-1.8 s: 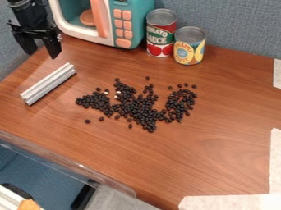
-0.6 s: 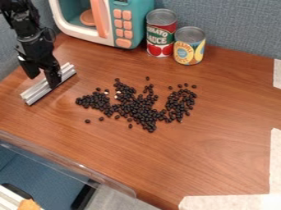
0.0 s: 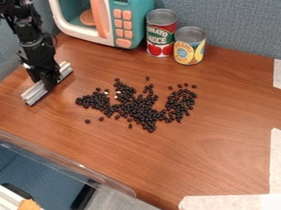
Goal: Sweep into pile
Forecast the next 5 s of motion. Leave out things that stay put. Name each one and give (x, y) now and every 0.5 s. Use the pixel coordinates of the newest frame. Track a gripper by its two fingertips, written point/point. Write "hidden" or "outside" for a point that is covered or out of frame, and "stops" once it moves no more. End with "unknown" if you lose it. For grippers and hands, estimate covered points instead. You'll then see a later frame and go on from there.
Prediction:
silver aluminum bar: (47, 83) (48, 84) (72, 91) (98, 95) (117, 94) (119, 83) (129, 82) (148, 103) (128, 116) (104, 118) (94, 124)
black beans: (139, 106) (139, 106) (140, 106) (144, 106) (148, 107) stops
black robot gripper: (37, 84)/(50, 90) (39, 85)/(51, 91) (63, 92)/(75, 97) (89, 97)/(102, 101) (106, 96)/(120, 100) (109, 85)/(123, 89) (120, 84)/(132, 89) (140, 104)/(150, 112) (121, 118)/(127, 127) (97, 120)/(100, 129) (88, 123)/(89, 133)

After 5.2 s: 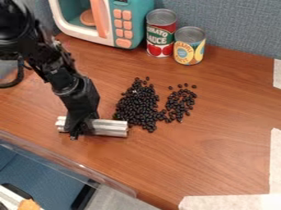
silver aluminum bar: (92, 127) (92, 127) (105, 118) (128, 113) (134, 113) (111, 87) (90, 75) (92, 81) (101, 81) (129, 80) (146, 84)
black beans: (149, 107) (149, 107) (150, 105) (154, 104) (156, 104) (156, 104) (156, 104) (156, 104) (156, 104) (157, 106) (159, 108)
black robot gripper: (86, 125)/(86, 135) (88, 125)/(88, 135) (102, 117)/(102, 127) (123, 112)/(124, 122) (130, 112)/(130, 121) (107, 87)/(111, 96) (82, 77)/(92, 83) (84, 84)/(95, 89) (92, 83)/(104, 89) (121, 82)/(133, 89) (139, 86)/(149, 93)

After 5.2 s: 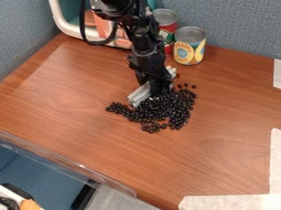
silver aluminum bar: (152, 87) (151, 87) (129, 76) (110, 81) (102, 94) (112, 102) (117, 104) (120, 105) (113, 104) (102, 101) (96, 100)
black robot gripper: (144, 88)/(155, 96) (144, 89)/(154, 97) (121, 78)/(133, 84) (101, 83)/(113, 89) (95, 96)/(107, 101) (104, 105)/(117, 109) (108, 106)/(122, 110) (112, 108)/(125, 112) (104, 106)/(118, 110) (94, 103)/(107, 108) (87, 102)/(101, 106)

